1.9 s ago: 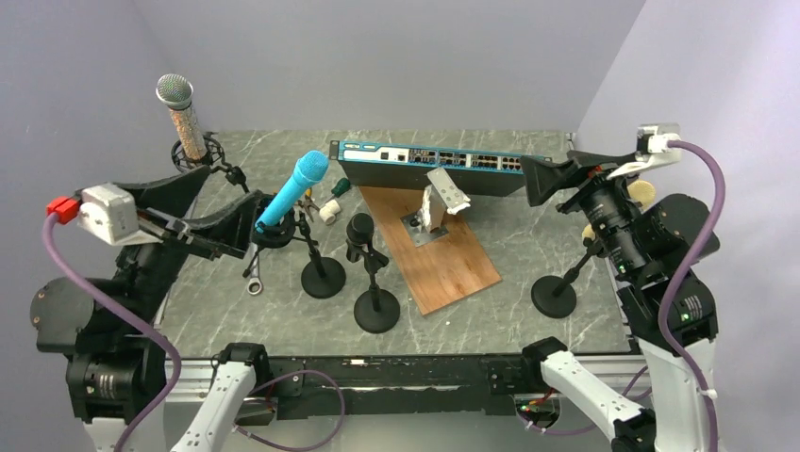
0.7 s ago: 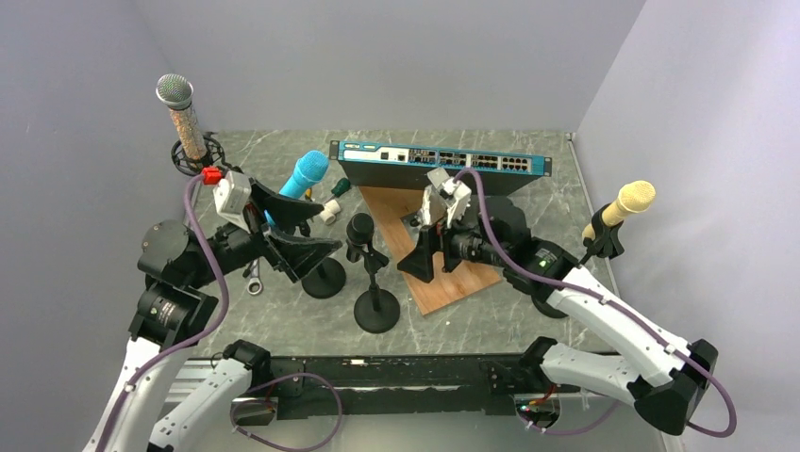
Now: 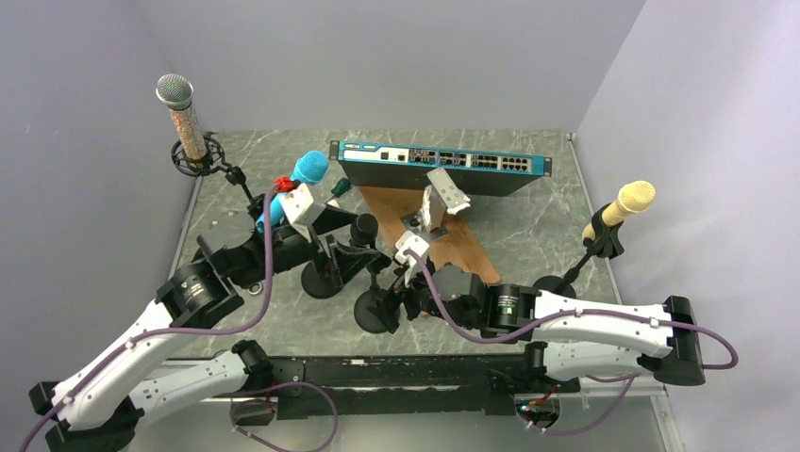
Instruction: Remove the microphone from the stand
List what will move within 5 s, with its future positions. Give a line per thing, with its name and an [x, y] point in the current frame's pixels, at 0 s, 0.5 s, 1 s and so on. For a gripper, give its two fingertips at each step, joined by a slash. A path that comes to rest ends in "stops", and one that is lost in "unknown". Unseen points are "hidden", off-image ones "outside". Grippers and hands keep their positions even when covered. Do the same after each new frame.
black microphone: [360, 237] [359, 237] [358, 235] [358, 235] [358, 235] [357, 230] [354, 219] [326, 191] [261, 191] [185, 191] hidden
robot's left gripper: [360, 216]/[381, 250] [357, 210]/[379, 235] [362, 212]/[379, 231] [362, 212]/[379, 230] [363, 212]/[379, 230] [364, 213]/[379, 230] [360, 197]/[376, 215] [332, 158]/[350, 180] [255, 159]/[274, 186] [151, 153]/[182, 160] [188, 174]/[220, 177]
robot's right gripper: [367, 303]/[394, 270] [366, 283]/[395, 254] [360, 271]/[388, 246] [360, 270]/[384, 249] [357, 266]/[379, 247] [364, 260]/[373, 252] stops

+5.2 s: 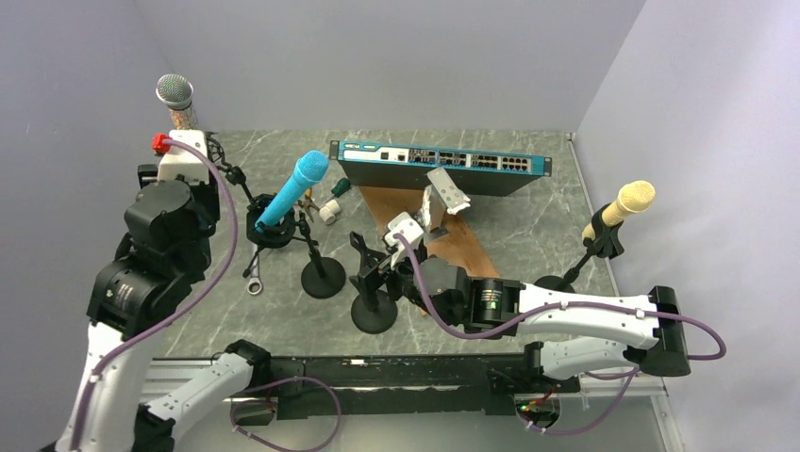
black microphone: hidden hidden hidden [189, 282] [208, 288] [226, 289] stops
robot's left gripper: [170, 182]/[200, 181] [165, 205]/[194, 201] [166, 231]/[190, 224] [147, 252]/[166, 239] [185, 265]/[199, 251] [210, 271]/[223, 257] [203, 267]/[226, 239] [194, 244]/[225, 219] [171, 201]/[217, 184] [204, 192]/[251, 193] [212, 200]/[260, 208]
robot's right gripper: [351, 276]/[386, 247] [361, 275]/[395, 244] [396, 274]/[428, 242] [439, 272]/[466, 238] [443, 276]/[470, 241] [431, 276]/[461, 242] [415, 274]/[446, 241] [375, 258]/[403, 229] [347, 257]/[365, 239] [350, 248]/[357, 241] [346, 256]/[353, 250]

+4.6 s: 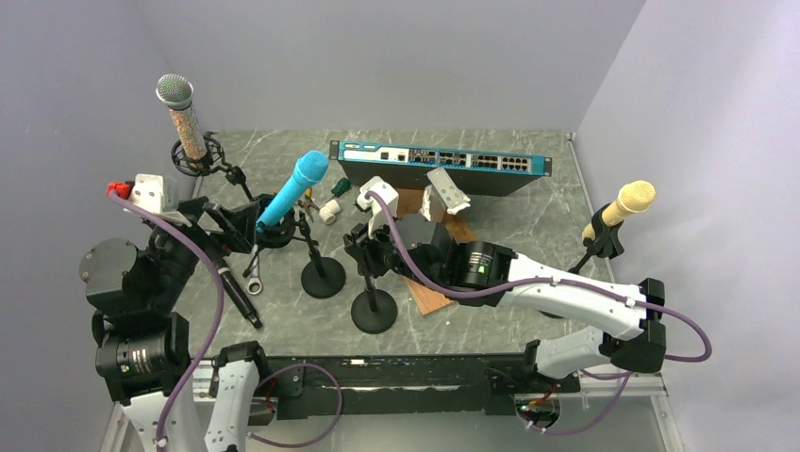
blue microphone: [292, 190] [292, 190] [292, 190] [292, 190] [292, 190] [292, 190] [292, 187] [287, 178] [274, 160] [165, 186] [174, 226]
black round-base stand with clip: [371, 287] [371, 291] [371, 300] stops
robot's left gripper: [208, 195]/[256, 200] [212, 200]/[260, 209] [219, 199]/[266, 210] [240, 203]/[280, 214] [231, 204]/[275, 217] [270, 177]/[303, 201] [292, 177]/[313, 198] [291, 169]/[303, 181] [278, 151]/[292, 165] [170, 176]/[195, 178] [163, 223]/[180, 214]
robot's right gripper: [347, 248]/[355, 241] [349, 263]/[356, 258] [352, 281]/[364, 271] [344, 284]/[377, 257] [322, 224]/[359, 207] [345, 235]/[379, 217] [374, 254]/[407, 237] [389, 258]/[422, 242] [390, 262]/[423, 246] [397, 266]/[429, 248] [408, 264]/[440, 247]

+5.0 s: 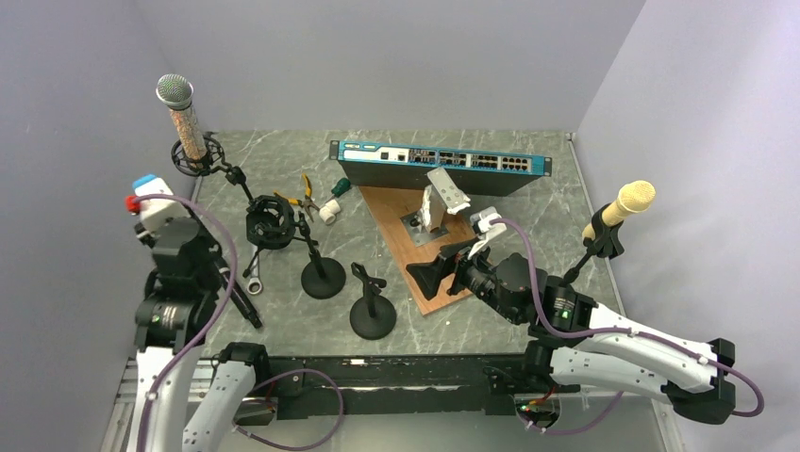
blue microphone: [176, 230] [198, 269] [206, 286] stops
robot's left gripper: [168, 229]/[185, 219] [177, 278]/[190, 268] [192, 289]/[204, 279] [199, 299]/[211, 290] [204, 293]/[218, 282] [202, 294]/[224, 278] [194, 290]/[222, 263] [201, 273]/[228, 246] [215, 252]/[242, 231] [223, 246]/[249, 227] [225, 248]/[251, 229]
robot's right gripper: [409, 264]/[441, 246] [407, 265]/[439, 248] [405, 264]/[438, 246] [414, 256]/[445, 239] [432, 246]/[462, 232] [430, 246]/[461, 232] [420, 245]/[452, 230] [383, 240]/[418, 223] [321, 230]/[356, 213] [305, 206]/[318, 201] [298, 215]/[313, 211]

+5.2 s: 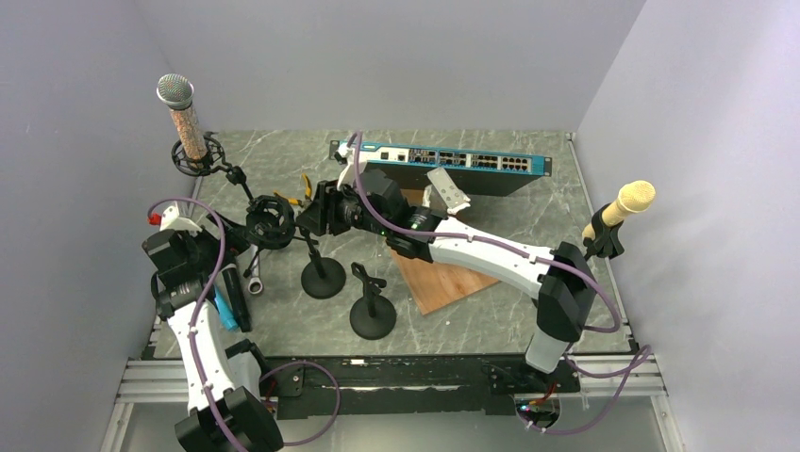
black round-base stand with shock mount: [298, 246] [298, 247] [299, 250] [299, 250] [299, 250] [299, 250] [298, 249] [301, 255] [302, 255] stops
robot's left gripper: [224, 248]/[251, 229] [223, 247]/[249, 228] [213, 251]/[241, 230] [189, 230]/[222, 208] [159, 170]/[201, 154] [177, 164]/[224, 159] [168, 177]/[215, 167] [160, 186]/[205, 172] [159, 188]/[204, 173] [160, 190]/[204, 175] [171, 192]/[212, 178]
robot's right gripper: [298, 218]/[311, 214] [297, 221]/[307, 217] [323, 255]/[333, 251] [321, 250]/[341, 240] [309, 218]/[330, 209] [300, 223]/[315, 217] [301, 224]/[309, 220] [304, 233]/[312, 230] [305, 237]/[313, 233] [309, 246]/[318, 243] [308, 248]/[333, 234]

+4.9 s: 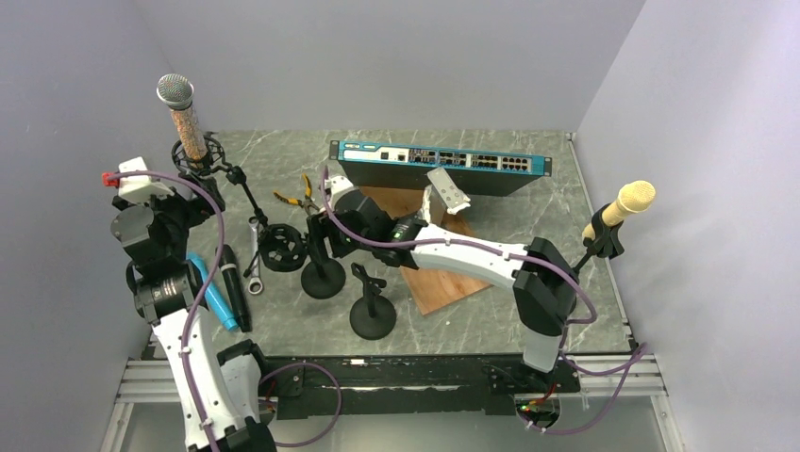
glittery microphone with silver head: [182, 117] [182, 117] [182, 117] [182, 117] [190, 119] [188, 113] [198, 110] [201, 110] [201, 110] [204, 109] [211, 107]
tall black tripod stand with shock mount: [236, 189] [236, 189] [236, 189] [236, 189] [239, 189] [247, 192] [257, 193] stops
robot's left gripper: [169, 192]/[211, 178] [174, 185]/[216, 175] [160, 137]/[205, 132] [179, 122]/[222, 126] [191, 120]/[221, 125] [199, 120]/[217, 123] [219, 120]/[236, 125] [221, 120]/[238, 125] stops
robot's right gripper: [309, 250]/[332, 237] [331, 231]/[361, 212] [358, 223]/[390, 202] [327, 221]/[357, 201] [300, 203]/[330, 182] [293, 206]/[322, 185] [280, 201]/[309, 180] [263, 200]/[289, 179] [248, 190]/[276, 169] [251, 188]/[264, 176] [253, 186]/[264, 175]

